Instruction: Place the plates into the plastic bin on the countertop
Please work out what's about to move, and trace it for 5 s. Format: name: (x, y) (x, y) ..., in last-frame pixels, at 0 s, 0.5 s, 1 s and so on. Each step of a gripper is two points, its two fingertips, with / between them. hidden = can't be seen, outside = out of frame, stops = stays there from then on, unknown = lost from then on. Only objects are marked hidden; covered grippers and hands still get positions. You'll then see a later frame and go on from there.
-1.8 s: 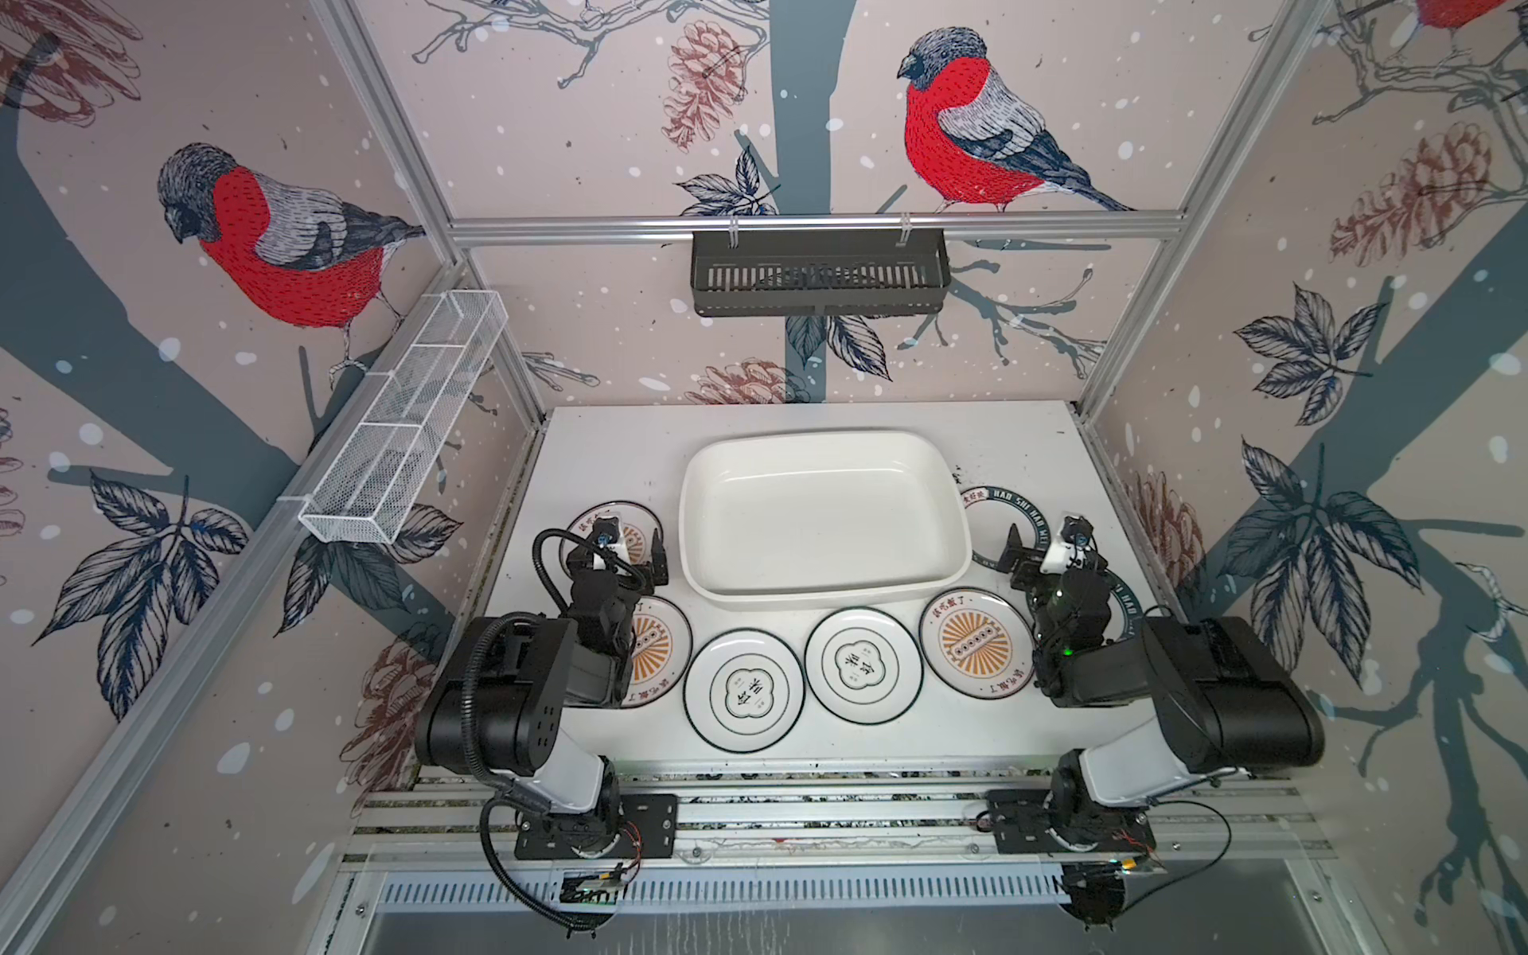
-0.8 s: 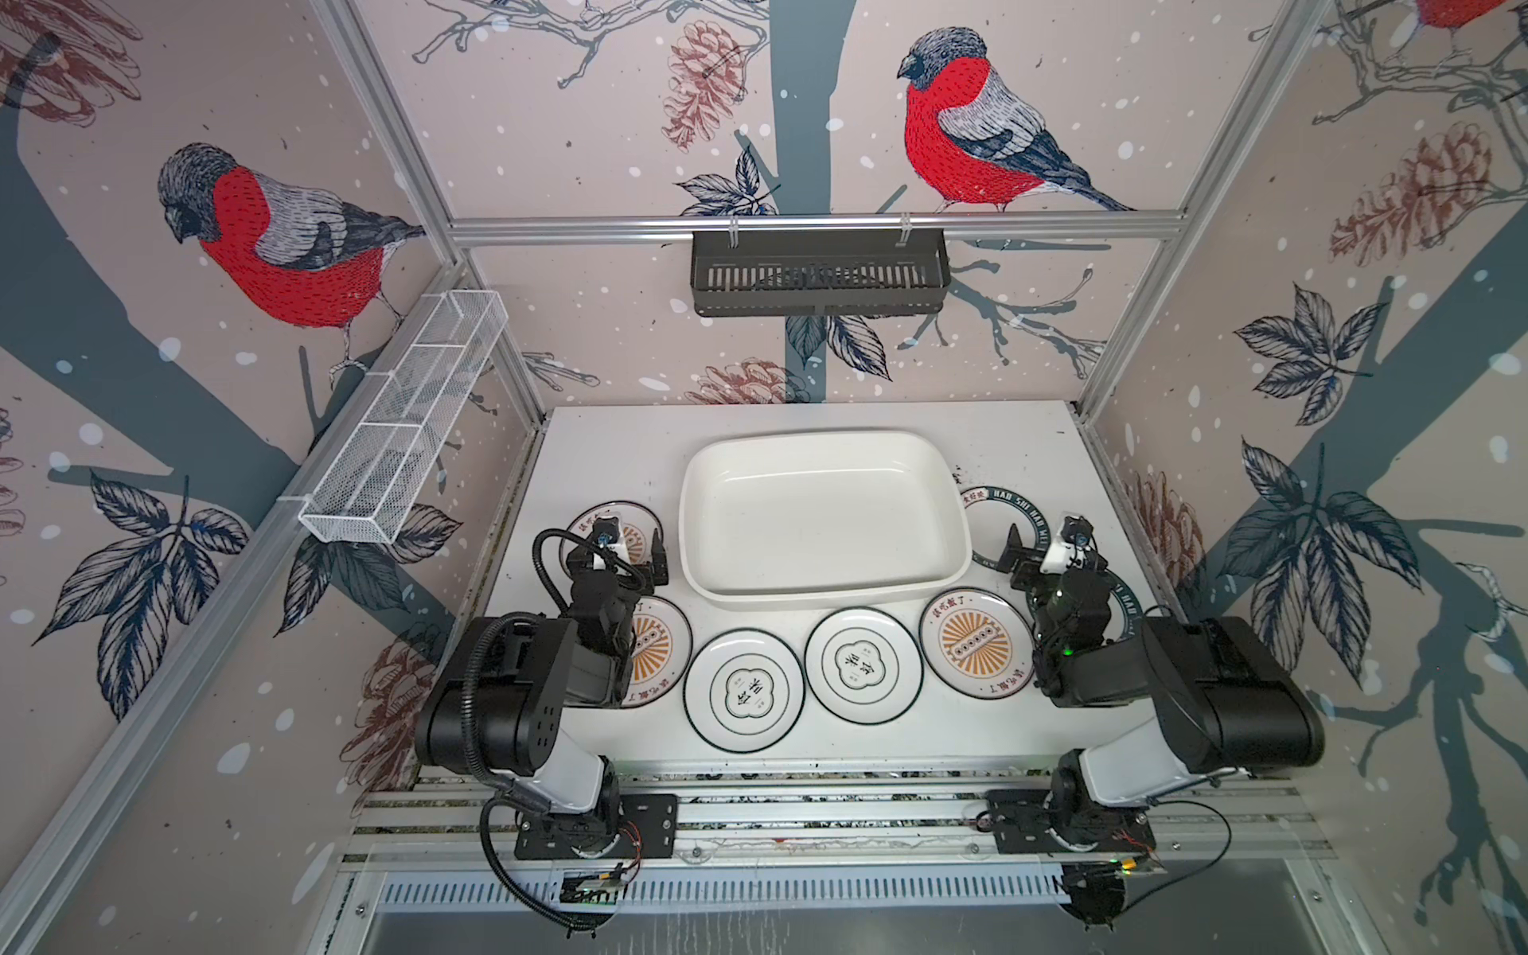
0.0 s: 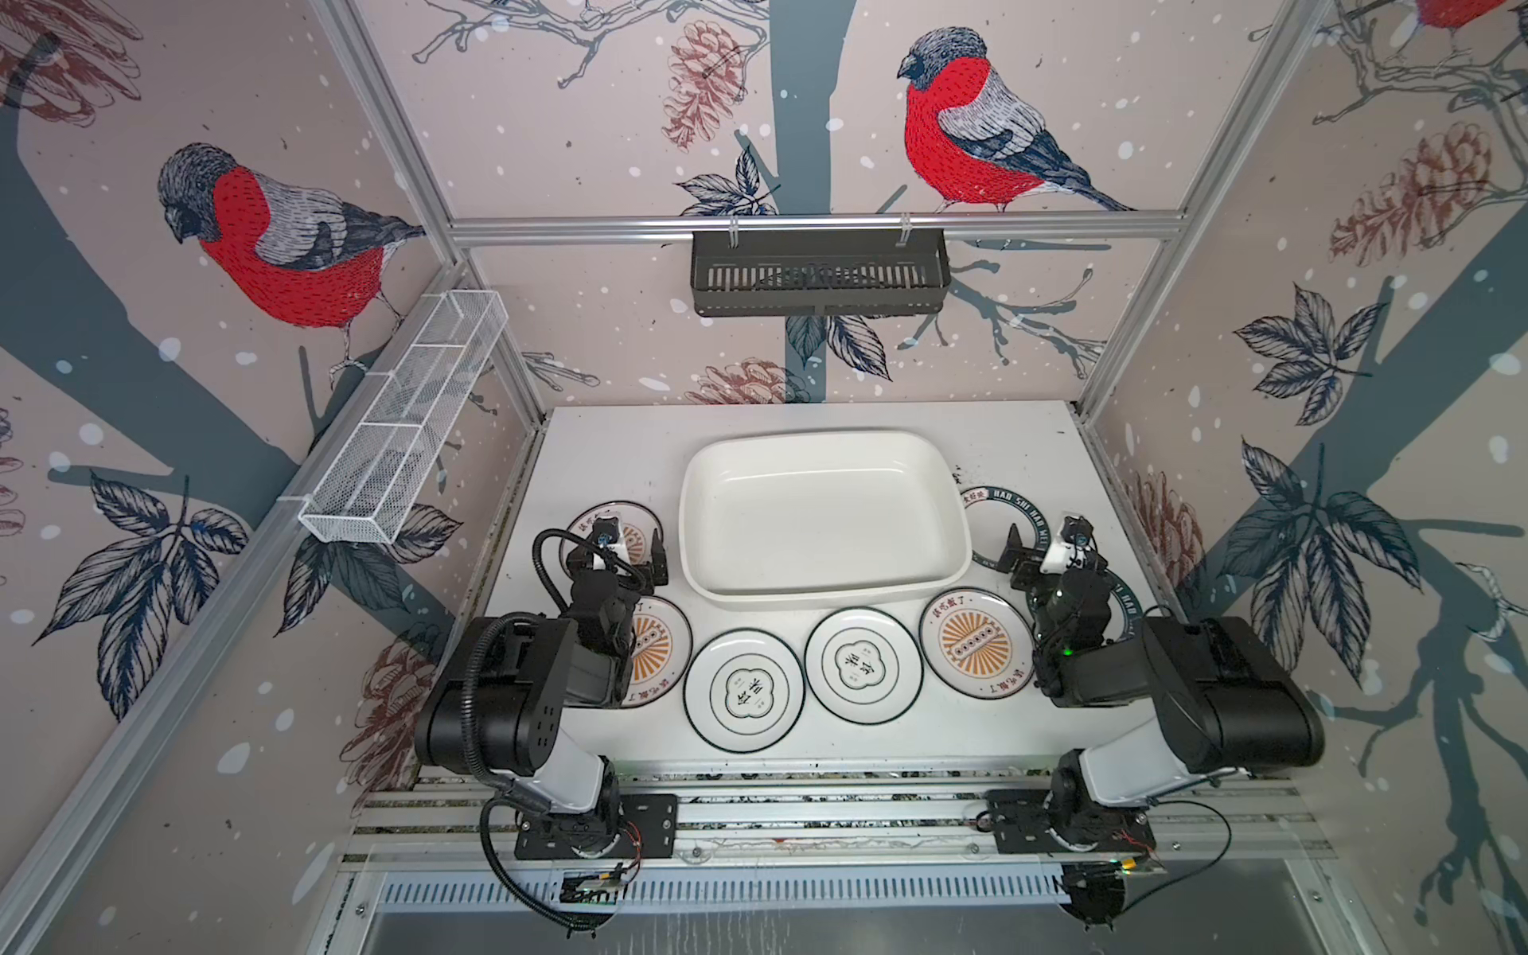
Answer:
robot's left gripper: (593, 535)/(653, 532) (583, 521)/(646, 517) (594, 493)/(658, 499) (607, 477)/(669, 494) (634, 491)/(691, 514) (641, 498)/(696, 521) stops
robot's right gripper: (1014, 526)/(1072, 537) (1026, 498)/(1086, 514) (1027, 480)/(1074, 505) (1046, 488)/(1082, 516) (1055, 510)/(1077, 534) (1042, 519)/(1059, 537) (1034, 517)/(1047, 529) (1039, 520)/(1045, 526) (1043, 519)/(1047, 523) stops

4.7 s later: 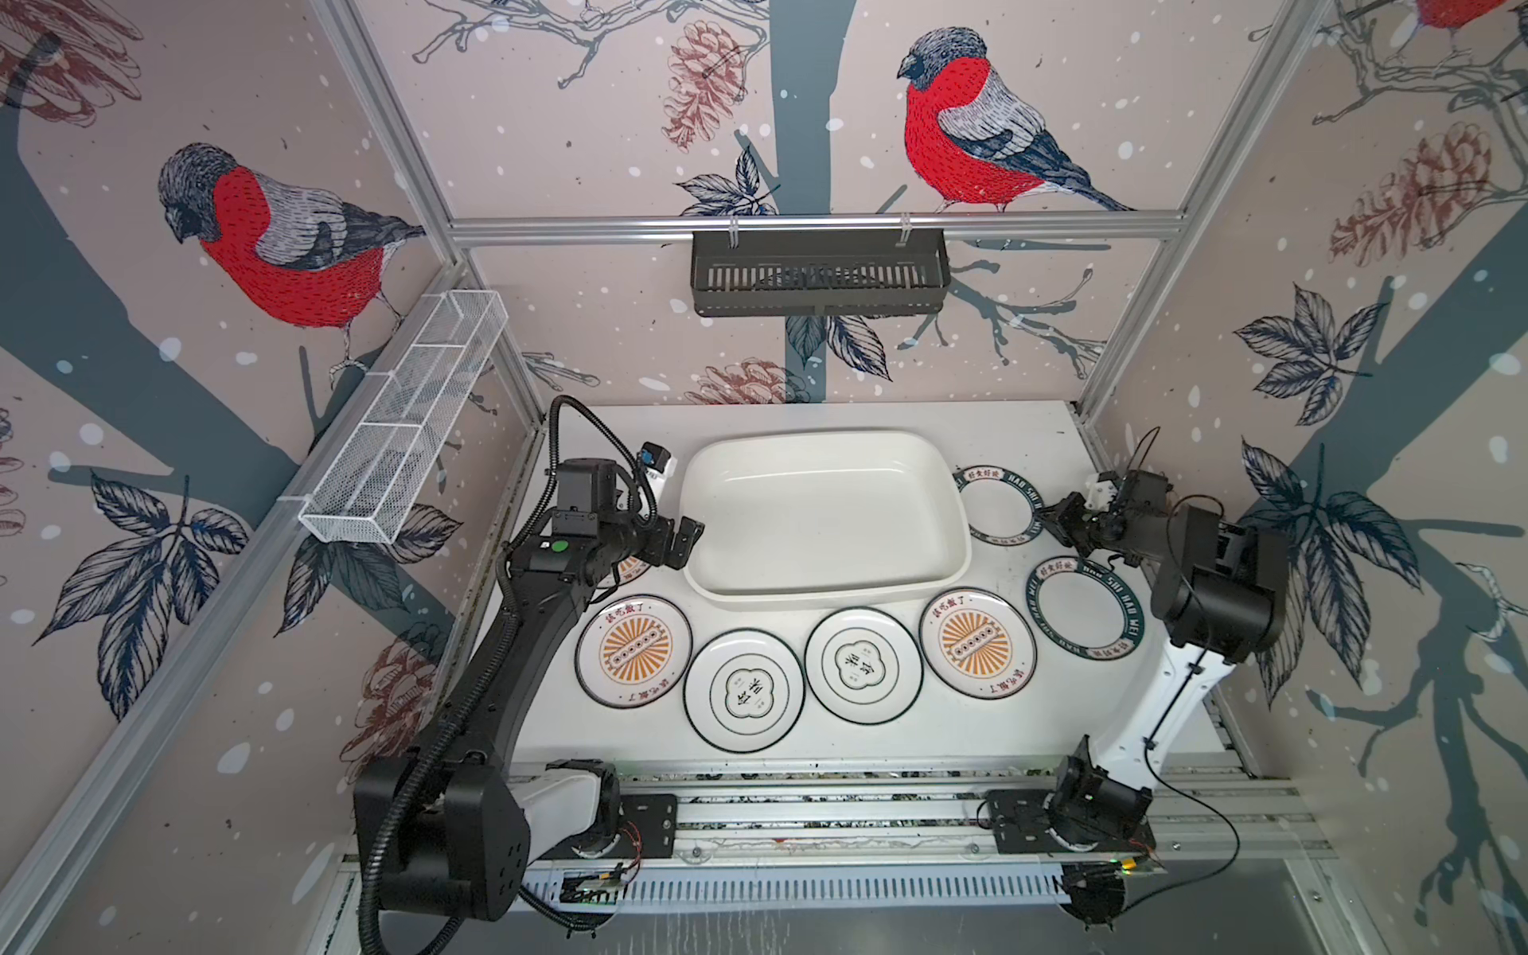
white plate with dark green rim: (996, 506) (1005, 500) (1022, 471) (1007, 439) (877, 466) (779, 507) (759, 523) stops
robot's left gripper: (648, 506)/(701, 528) (649, 494)/(703, 517) (648, 486)/(703, 507) stops
robot's right gripper: (1040, 512)/(1043, 516) (1045, 509)/(1046, 511) (1070, 482)/(1071, 483) (1065, 447)/(1066, 448) (923, 448)/(924, 449) (819, 493)/(820, 494) (800, 506)/(801, 507) (791, 509)/(794, 510) (791, 506)/(801, 511) (818, 471)/(833, 476) (937, 478)/(961, 489)

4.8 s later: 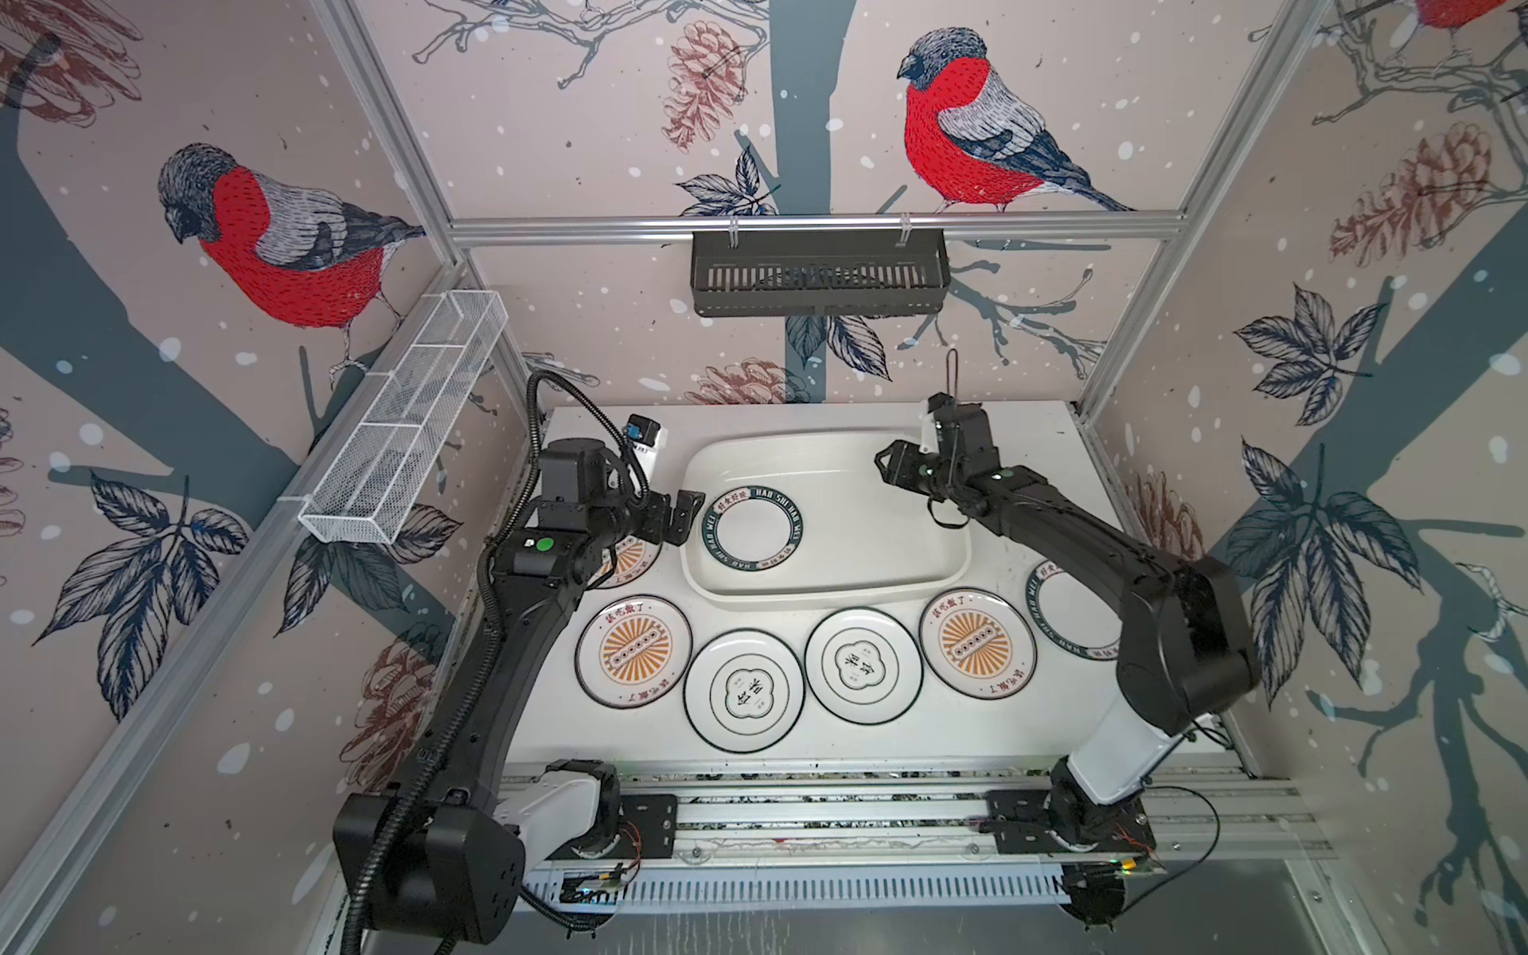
white plate with dark green rim: (1084, 606) (1084, 606) (1084, 606) (1083, 606) (1082, 605) (1073, 594) (1060, 579) (1051, 569) (1050, 560) (1062, 526) (1032, 478)
robot's left gripper: (645, 476)/(702, 497) (655, 473)/(710, 496) (675, 475)/(727, 500) (685, 477)/(735, 504) (686, 480)/(736, 506) (686, 483)/(735, 509) (685, 484)/(735, 509) (685, 484)/(734, 509) (682, 478)/(733, 503) stops
robot's right gripper: (878, 457)/(900, 464) (1024, 509)/(1050, 531) (1128, 579)/(1153, 619) (1132, 627)/(1148, 666) (1113, 630)/(1121, 658) (1100, 621)/(1104, 636) (1089, 608)/(1091, 618) (1079, 600)/(1080, 604) (1079, 595)/(1080, 596) (1097, 562)/(1098, 564) (1079, 508)/(1079, 510)

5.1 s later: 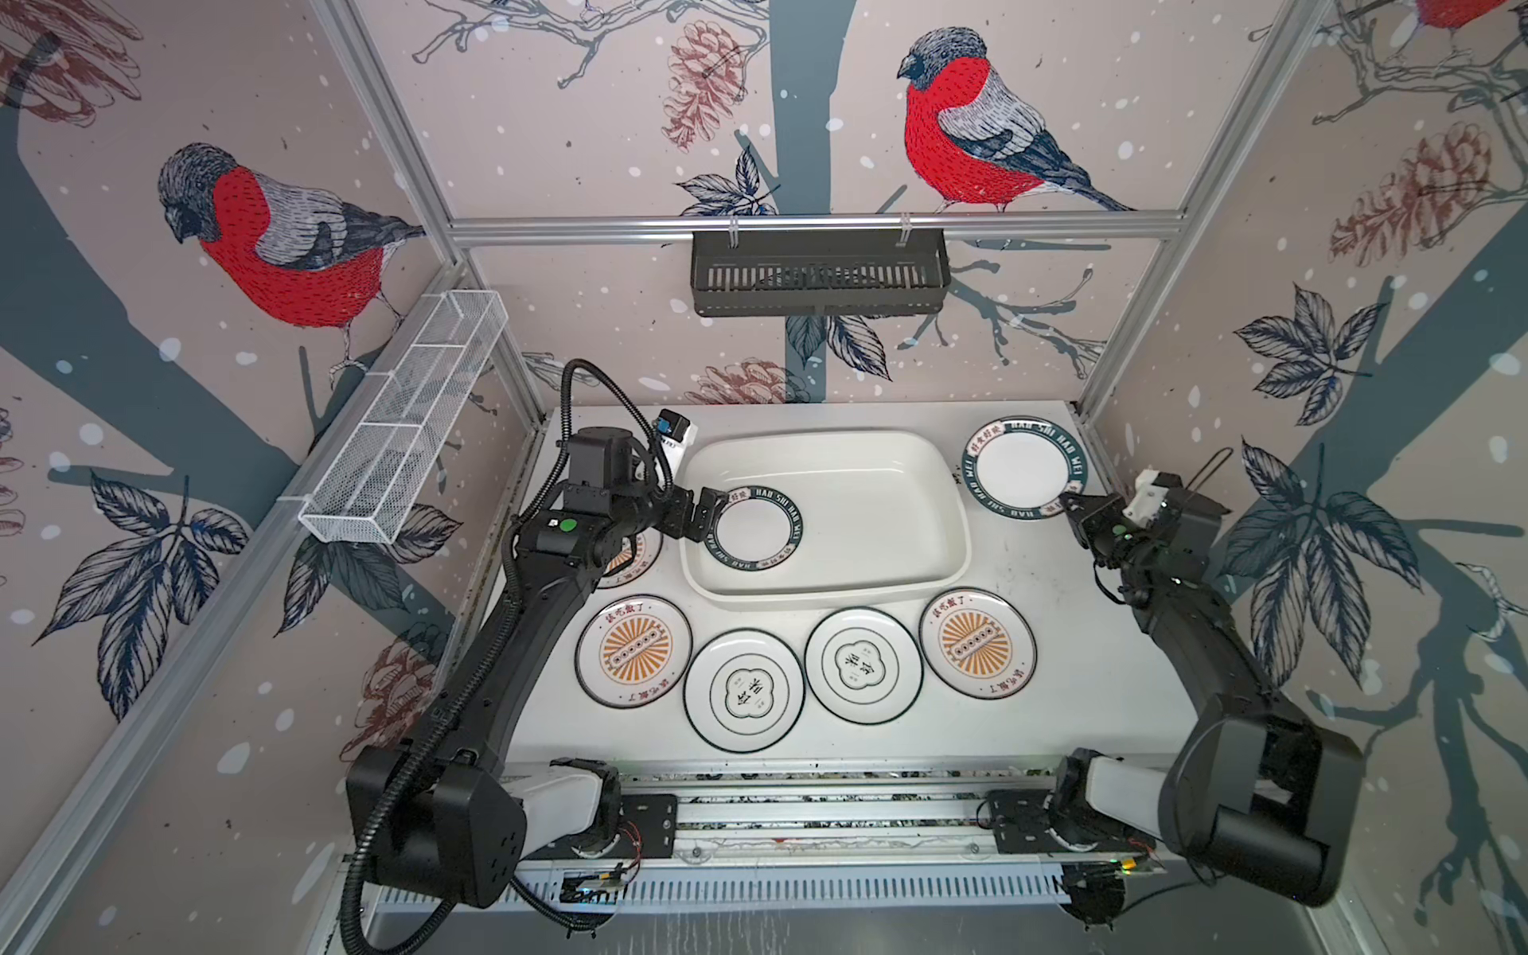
white plate with dark green rim: (1024, 468) (882, 473) (787, 504) (768, 518) (758, 524) stops
robot's right gripper: (1063, 496)/(1063, 498) (916, 481)/(917, 481) (821, 504)/(822, 505) (808, 515)/(809, 516) (799, 514)/(806, 518) (795, 511)/(806, 515) (822, 494)/(834, 498) (988, 531)/(1003, 543) (1031, 602)/(1043, 620) (1030, 611)/(1041, 631) (998, 605)/(1010, 621)

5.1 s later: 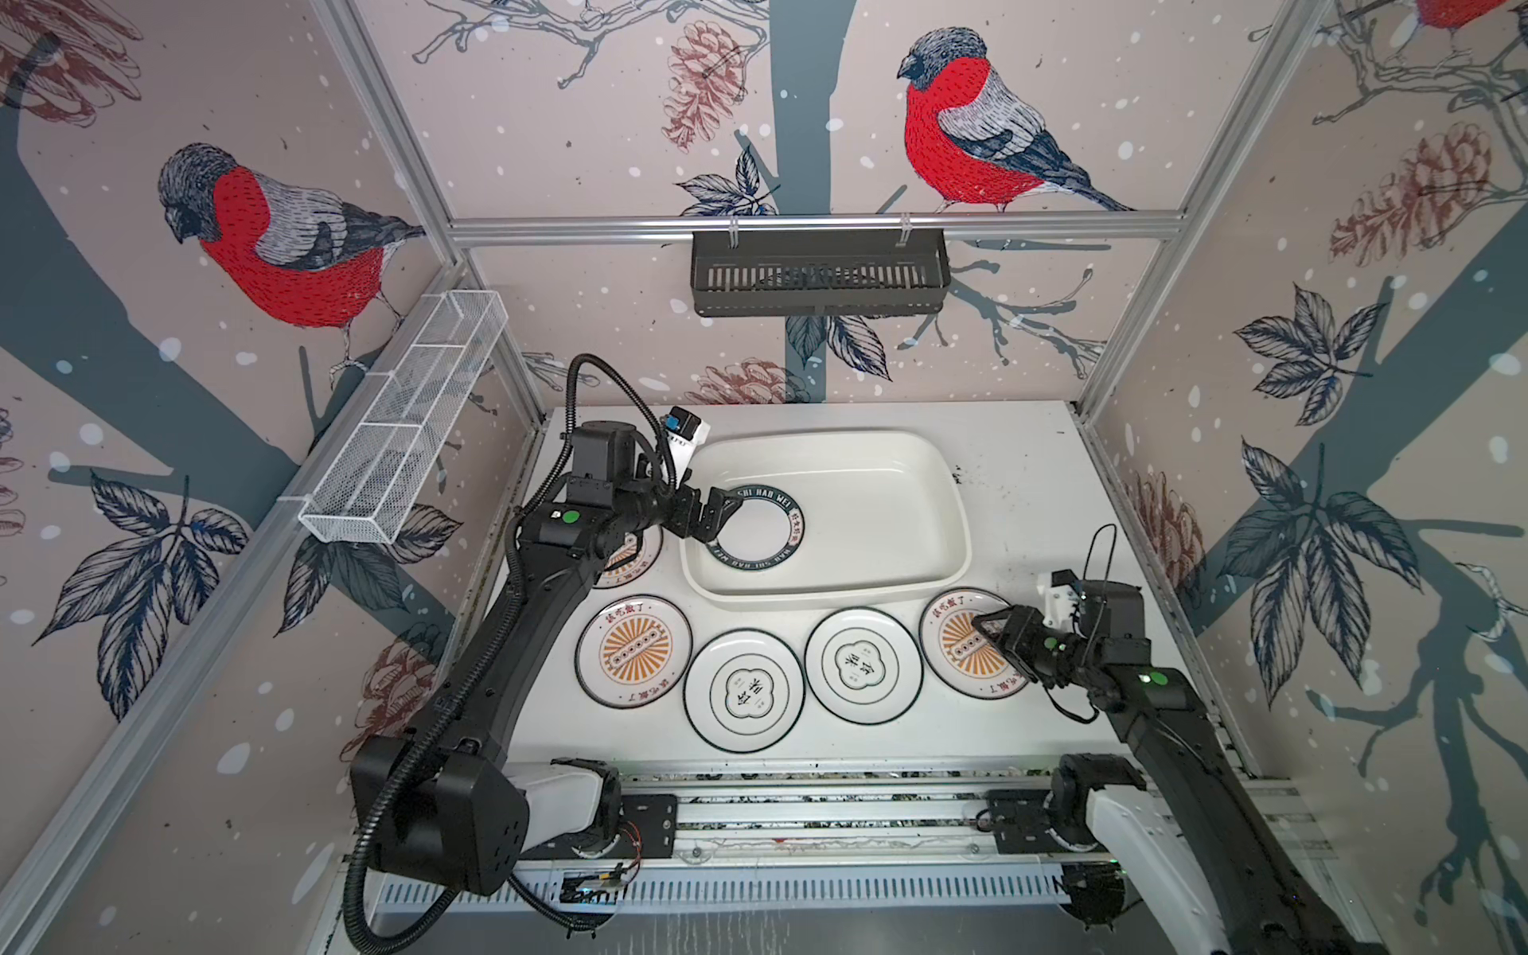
plate with orange sunburst pattern: (977, 642) (977, 642) (977, 640) (990, 623) (1003, 603) (1005, 586) (1005, 568) stops
robot's right gripper: (972, 619)/(985, 635) (932, 675)/(947, 692) (929, 677)/(945, 695) (951, 659)/(967, 679) (981, 636)/(997, 657) (1004, 611)/(1019, 634) (1016, 593)/(1028, 615) (1038, 597)/(1044, 615) (1038, 593)/(1041, 605) stops

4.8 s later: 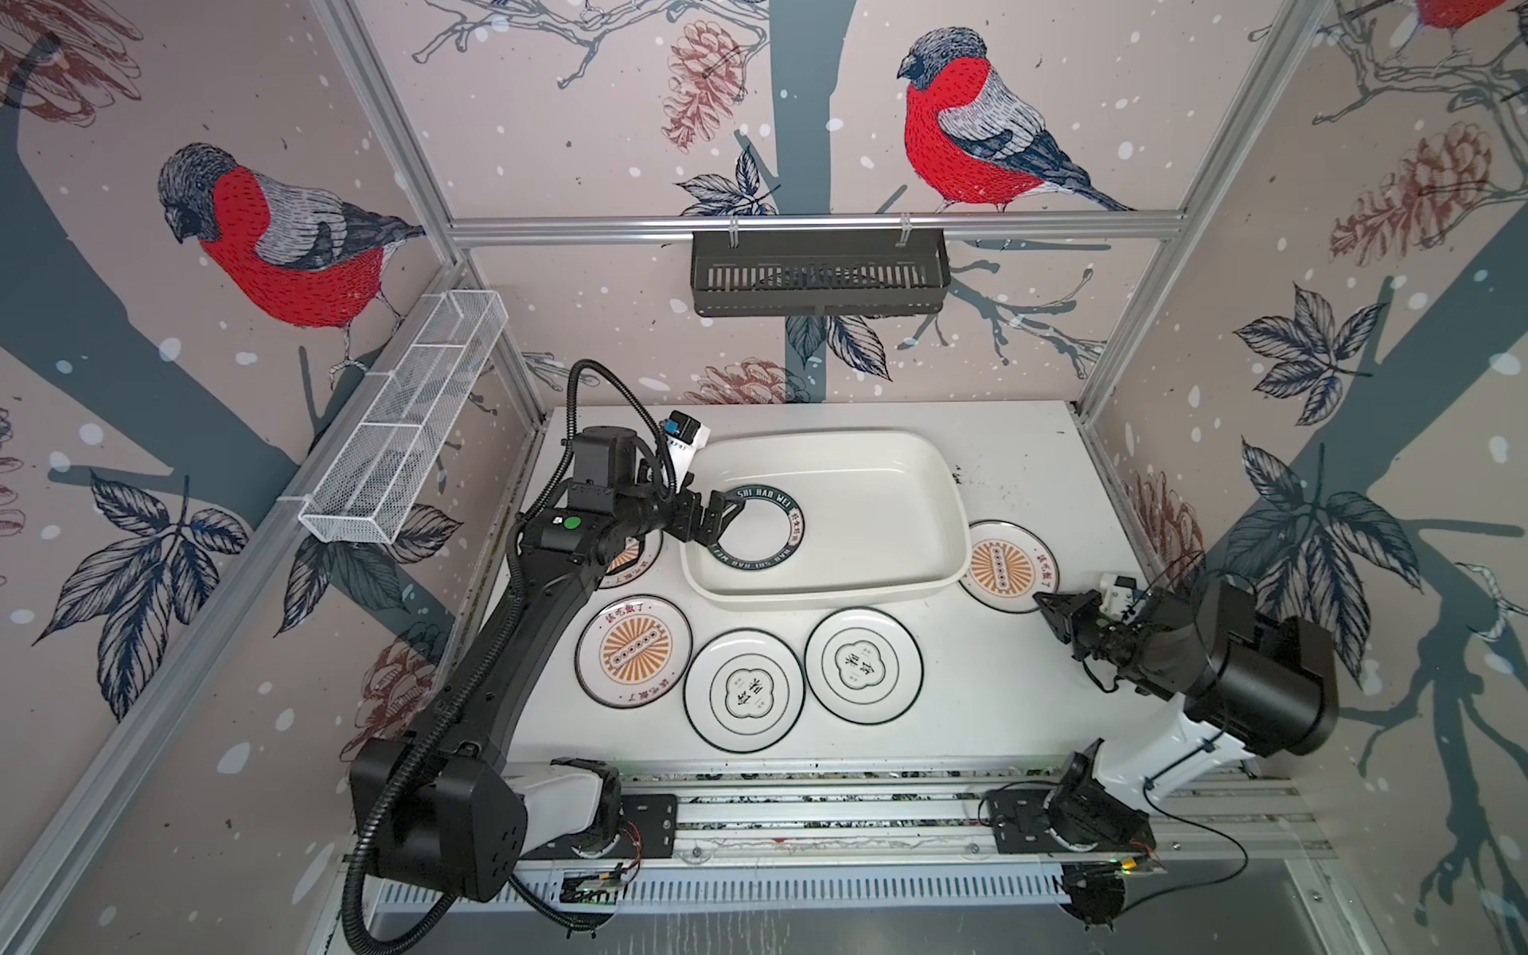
plate with orange sunburst pattern: (1008, 568) (1017, 566) (1048, 532) (1003, 506) (909, 485) (827, 496) (783, 512) (766, 517) stops
robot's right gripper: (1039, 596)/(1039, 598) (1050, 595)/(1050, 596) (1087, 568)/(1087, 569) (1072, 519)/(1072, 521) (960, 476)/(961, 477) (867, 501)/(868, 502) (822, 511)/(823, 511) (806, 513)/(807, 514) stops

